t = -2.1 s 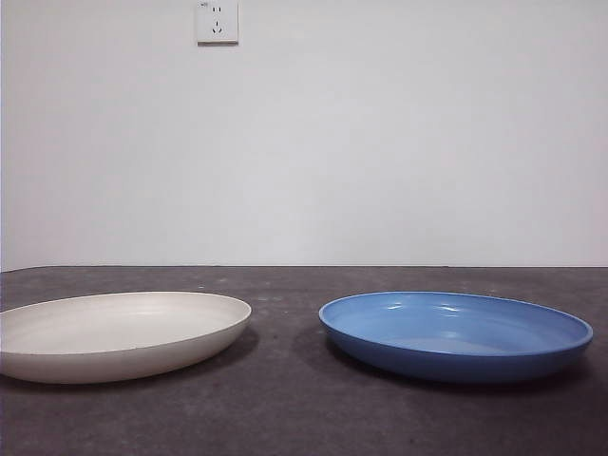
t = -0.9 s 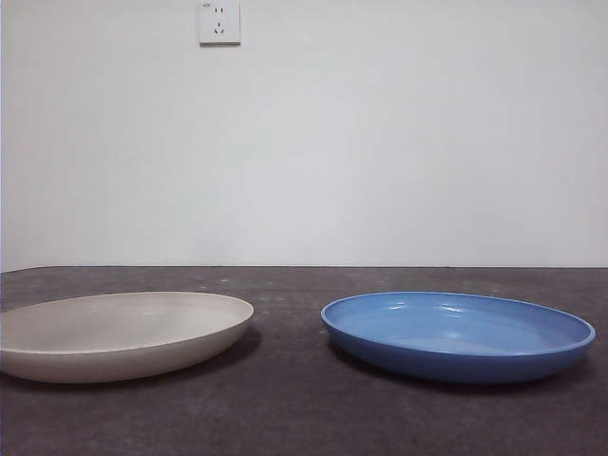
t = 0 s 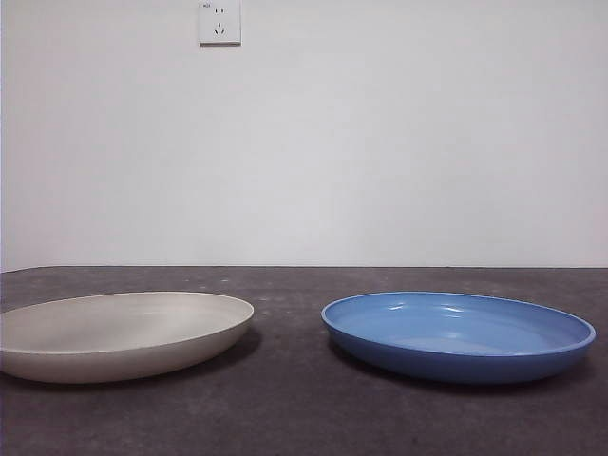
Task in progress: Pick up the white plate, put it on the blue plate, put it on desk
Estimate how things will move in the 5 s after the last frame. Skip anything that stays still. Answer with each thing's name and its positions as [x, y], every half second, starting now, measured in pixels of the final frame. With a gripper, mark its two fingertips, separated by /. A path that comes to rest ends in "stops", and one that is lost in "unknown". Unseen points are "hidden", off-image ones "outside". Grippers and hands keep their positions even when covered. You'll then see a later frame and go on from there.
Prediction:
white plate: [118, 336] [118, 336] [118, 336] [118, 336] [118, 336] [118, 336] [121, 335] [128, 329] [153, 293] [246, 223] [397, 186]
left gripper: outside outside outside [73, 148]/[0, 189] [75, 248]/[0, 289] [86, 273]/[0, 313] [70, 295]/[9, 316] [44, 315]/[21, 315] [54, 290]/[39, 295] [143, 220]/[129, 230] [281, 196]/[273, 207]

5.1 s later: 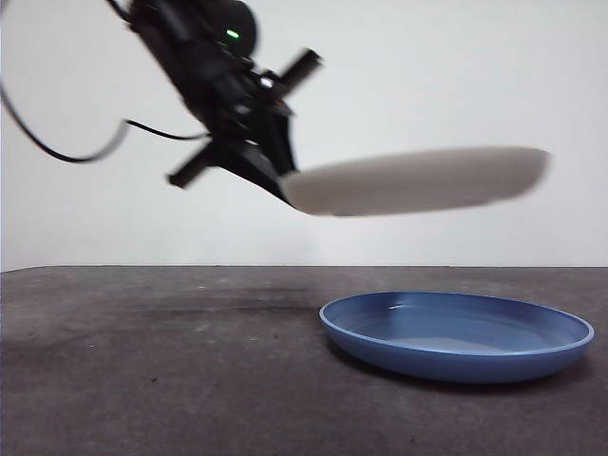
white plate: [415, 181] [456, 239] [467, 295] [461, 312] [452, 317] stops
left gripper: [298, 193]/[291, 204] [336, 236]/[325, 245] [347, 275]/[332, 280] [353, 286]/[328, 292] [386, 249]/[314, 285] [386, 163]/[301, 212] outside outside outside outside outside

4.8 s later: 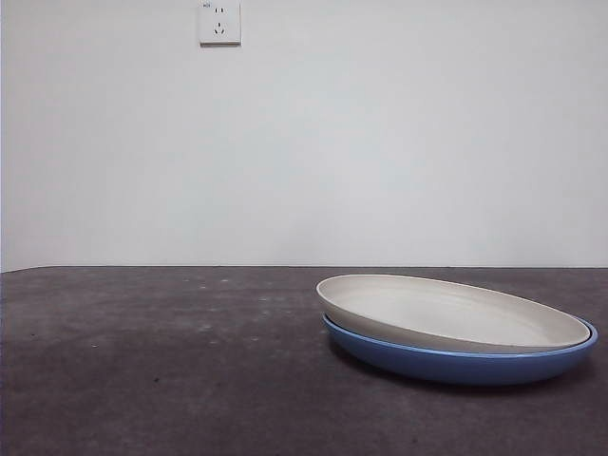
white plate: [452, 317] [452, 317] [452, 317] [452, 317] [451, 318] [439, 307] [385, 244] [317, 228] [287, 276] [292, 311] [295, 316]
blue plate: [459, 338] [459, 338] [459, 338] [459, 338] [458, 338] [445, 327] [391, 264] [322, 248] [292, 297] [298, 330] [300, 335]
right gripper: outside [529, 129]/[606, 171] [498, 236]/[584, 282] [486, 289]/[566, 327] [510, 307]/[550, 321] [534, 314]/[545, 316] [479, 251]/[489, 254] [418, 234]/[428, 237] [392, 278]/[403, 279] [397, 312]/[407, 312] [393, 303]/[437, 314]

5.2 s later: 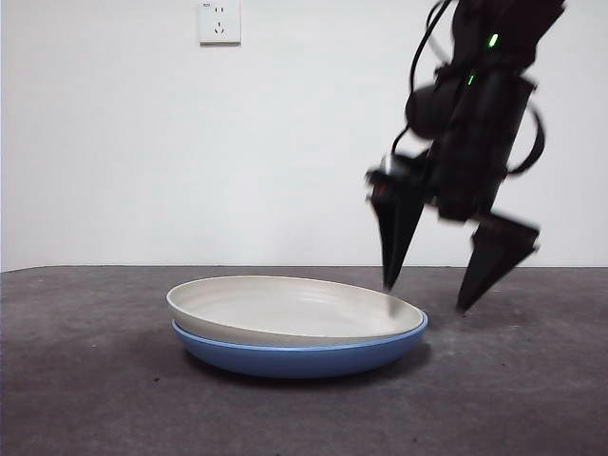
right gripper: [389, 290]/[461, 310] [420, 105]/[513, 141] outside outside outside outside outside outside outside outside outside

